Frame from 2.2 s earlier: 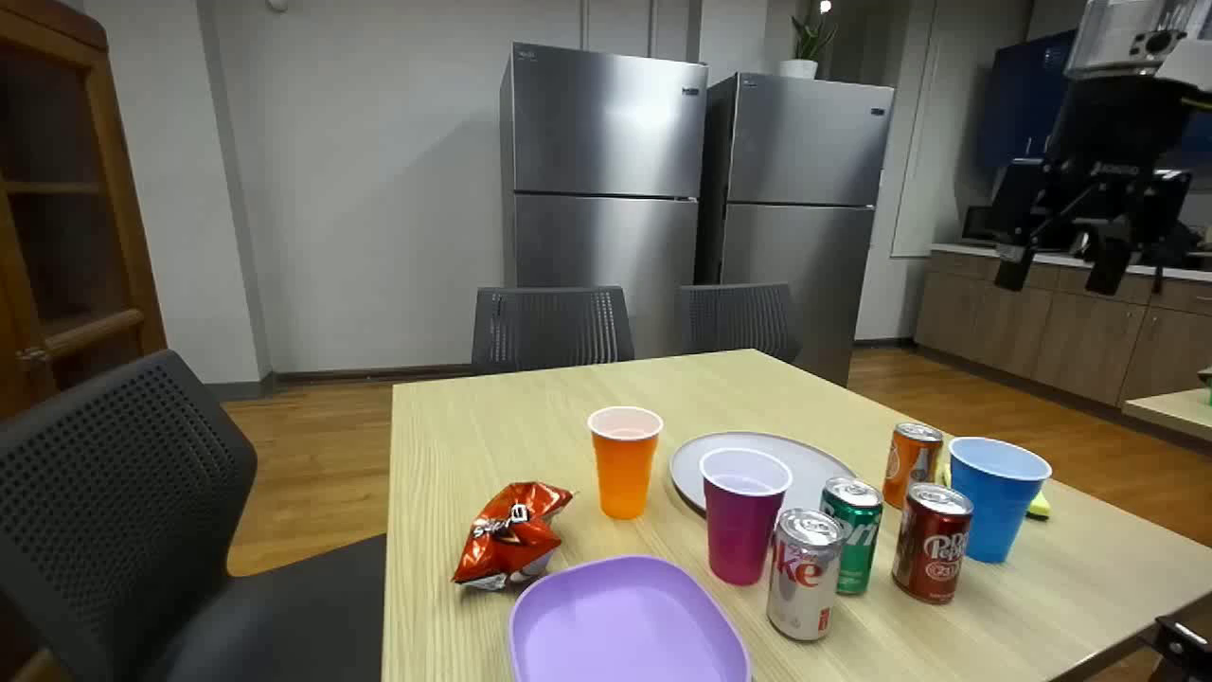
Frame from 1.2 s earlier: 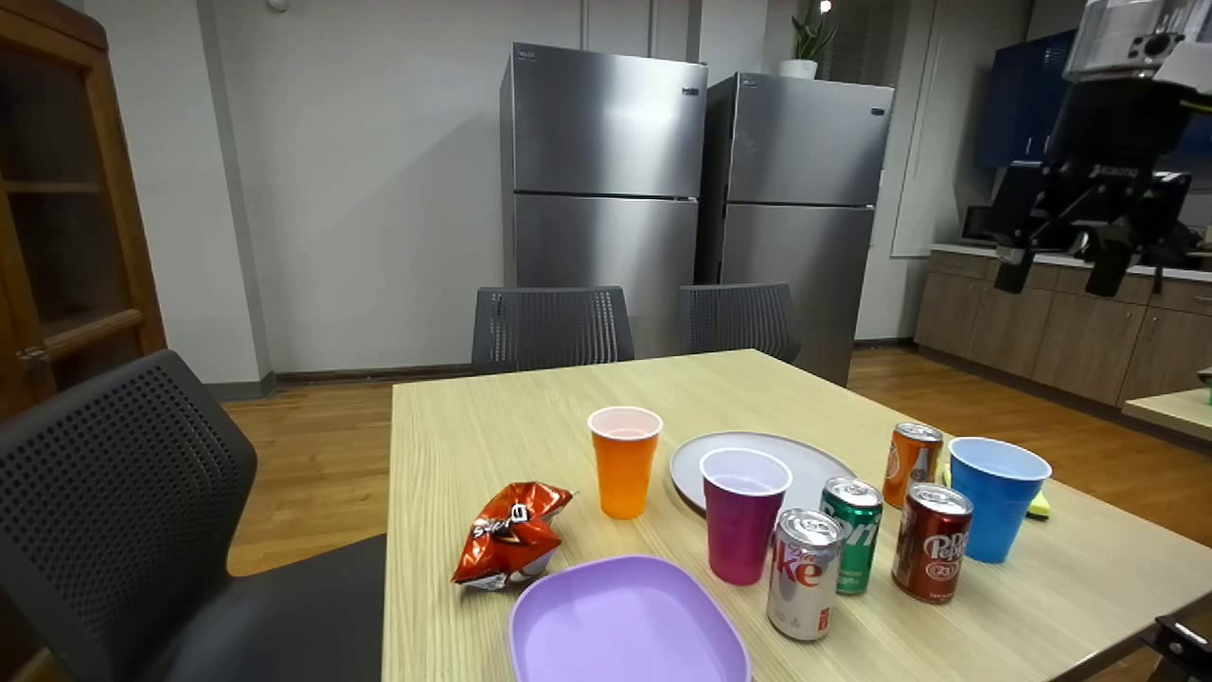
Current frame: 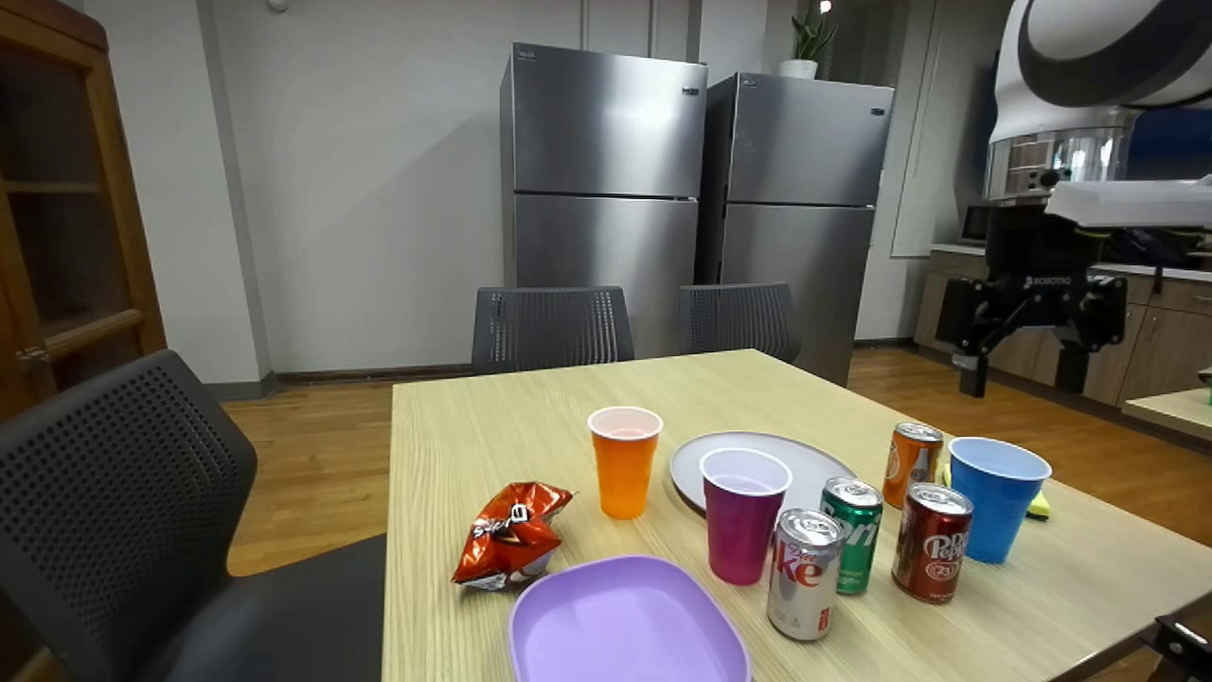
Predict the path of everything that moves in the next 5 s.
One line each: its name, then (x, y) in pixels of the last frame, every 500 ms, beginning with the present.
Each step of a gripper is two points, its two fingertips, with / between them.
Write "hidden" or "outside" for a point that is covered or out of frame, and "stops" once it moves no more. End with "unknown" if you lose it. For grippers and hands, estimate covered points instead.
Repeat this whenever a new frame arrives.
dark red Dr Pepper can: (932, 544) (932, 544) (932, 544) (932, 544) (932, 544) (932, 544) (932, 544) (935, 544) (949, 543) (953, 521) (928, 465)
gripper: (1063, 389)/(978, 395) (1053, 420)/(967, 427) (1039, 456)/(952, 463) (1030, 487)/(942, 496) (1019, 513)/(927, 520) (1000, 517)/(908, 521) (977, 514)/(900, 516) (969, 518)/(907, 520) (986, 522)/(923, 523) (992, 499)/(927, 498) (966, 445)/(903, 444)

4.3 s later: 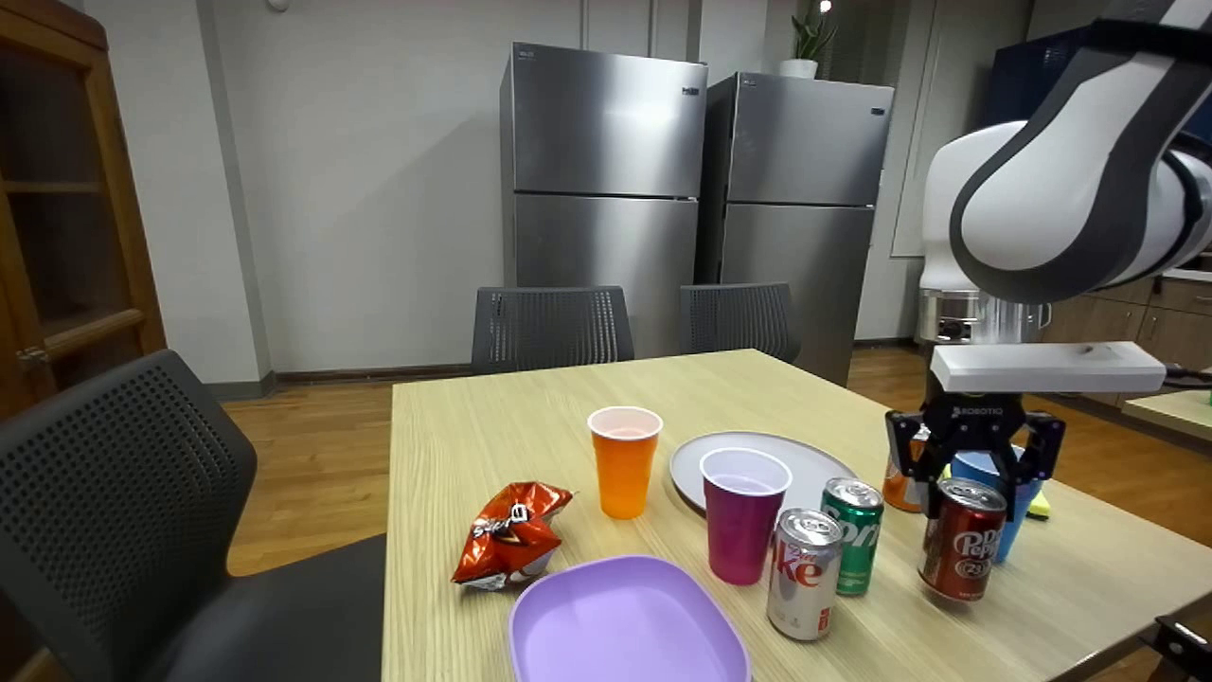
dark red Dr Pepper can: (962, 540) (936, 484) (911, 428) (879, 390) (827, 391) (762, 403) (706, 440) (651, 480) (611, 516) (585, 549) (574, 565)
gripper: (999, 515)/(934, 515) (974, 464)/(911, 464) (949, 401)/(885, 399) (922, 362)/(857, 360) (869, 366)/(804, 366) (805, 370)/(736, 375) (739, 402)/(664, 412) (686, 438)/(611, 450) (647, 480)/(573, 494) (623, 510)/(550, 524) (611, 528)/(540, 540)

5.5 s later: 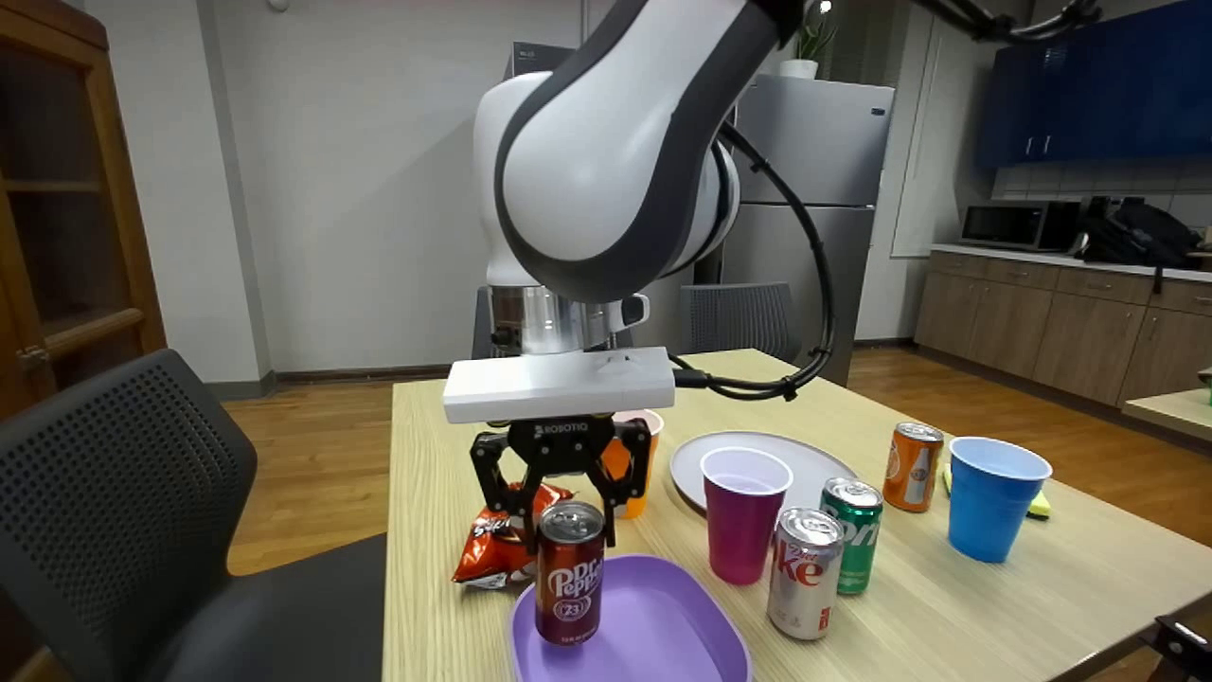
gripper: (605, 539)/(537, 549) (602, 545)/(534, 554) (612, 528)/(513, 539) (614, 483)/(514, 490) (671, 428)/(572, 446) (754, 396)/(674, 430) (801, 393)/(734, 435) (799, 399)/(733, 441) (789, 436)/(723, 476) (817, 461)/(755, 499) (844, 483)/(784, 522)

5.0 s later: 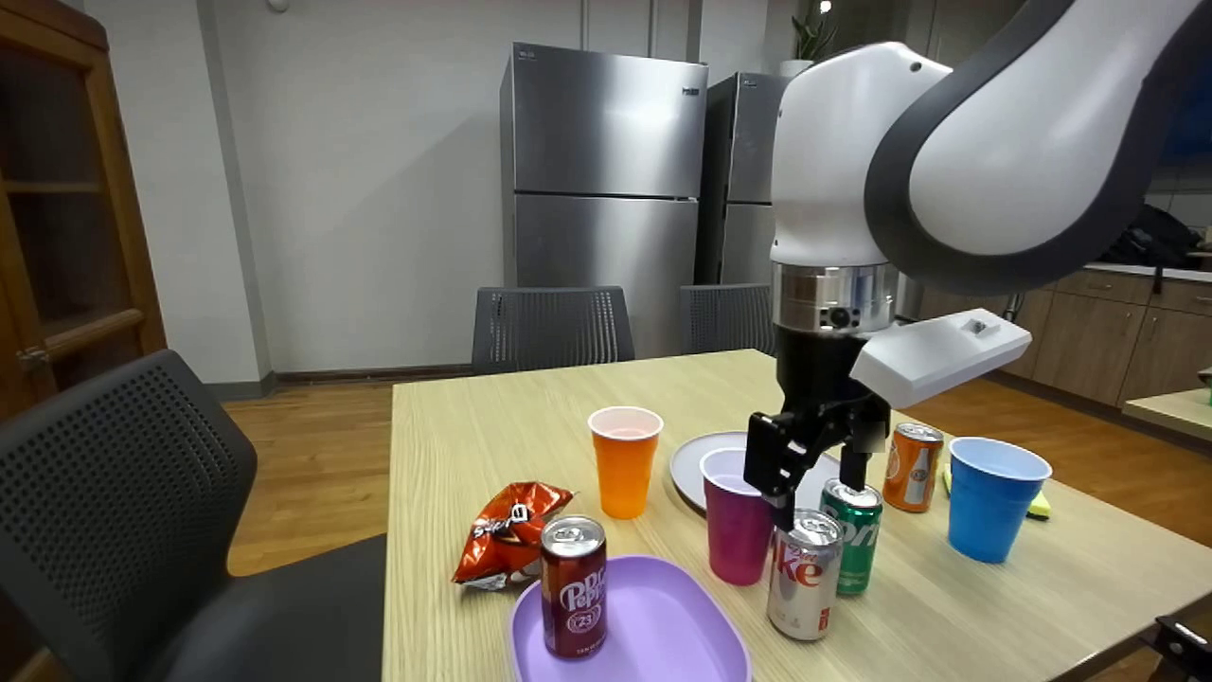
silver Diet Coke can: (805, 574) (805, 574) (805, 574) (805, 574) (805, 574) (804, 572) (793, 534) (769, 524) (739, 517) (712, 523) (687, 535)
gripper: (844, 483)/(784, 522) (864, 517)/(802, 558) (851, 527)/(788, 566) (833, 528)/(771, 565) (818, 543)/(776, 569) (818, 540)/(776, 567) (807, 503)/(765, 529) (782, 491)/(741, 519) (754, 484)/(711, 511) (724, 486)/(681, 514) (701, 502)/(657, 530)

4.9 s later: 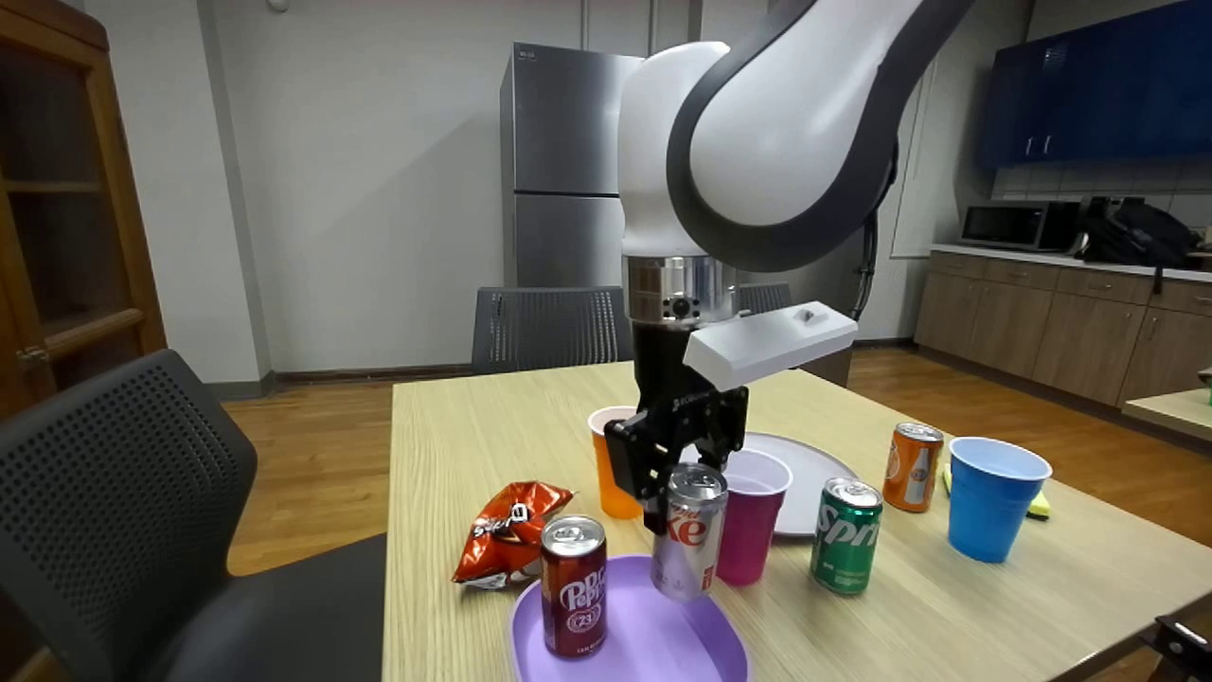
silver Diet Coke can: (689, 532) (674, 549) (662, 558) (656, 561) stops
gripper: (703, 500)/(660, 528) (688, 517)/(643, 546) (678, 526)/(633, 555) (671, 528)/(627, 557) (669, 531)/(624, 560) (678, 513)/(612, 554) (677, 494)/(610, 531) (691, 447)/(622, 476) (752, 395)/(682, 415) (843, 370)/(778, 387) (906, 388)/(847, 406)

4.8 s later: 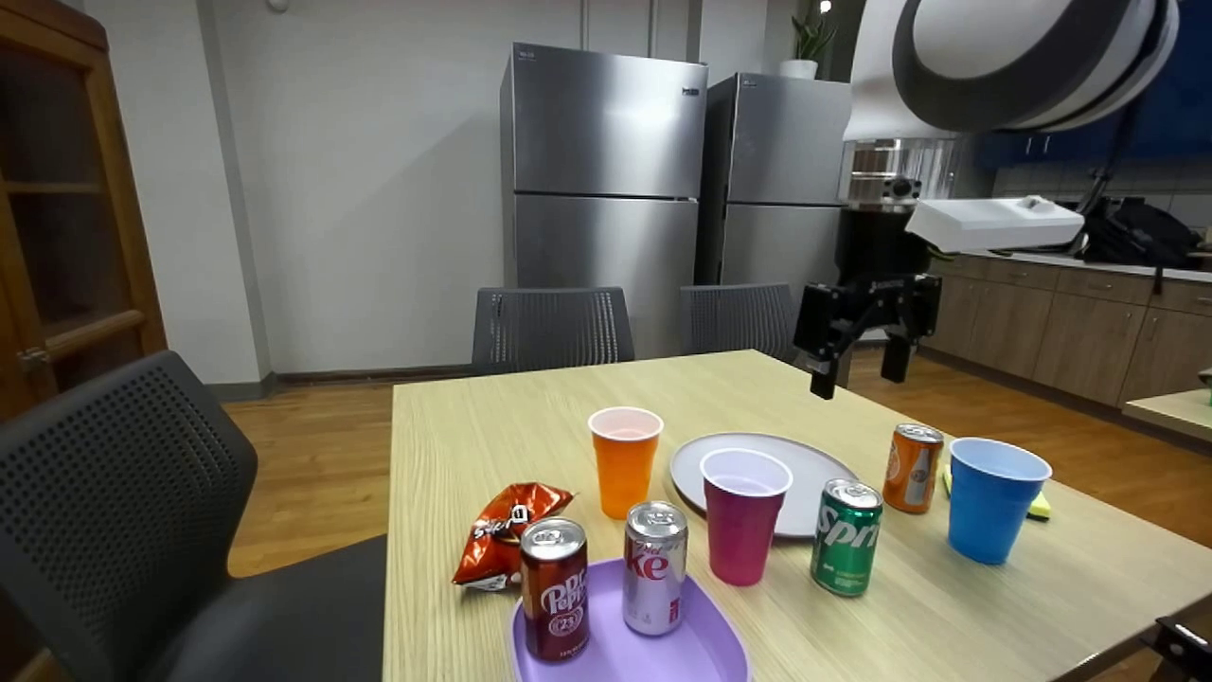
green Sprite can: (846, 536) (846, 536) (846, 536) (846, 536) (846, 536) (846, 536) (846, 536) (847, 536) (852, 540) (875, 540) (855, 524)
gripper: (885, 377)/(825, 394) (924, 405)/(870, 425) (929, 439)/(883, 459) (924, 468)/(883, 492) (905, 481)/(868, 511) (881, 486)/(846, 517) (865, 490)/(830, 521) (862, 502)/(834, 529) (863, 507)/(840, 530) (886, 505)/(868, 533) (869, 485)/(854, 517)

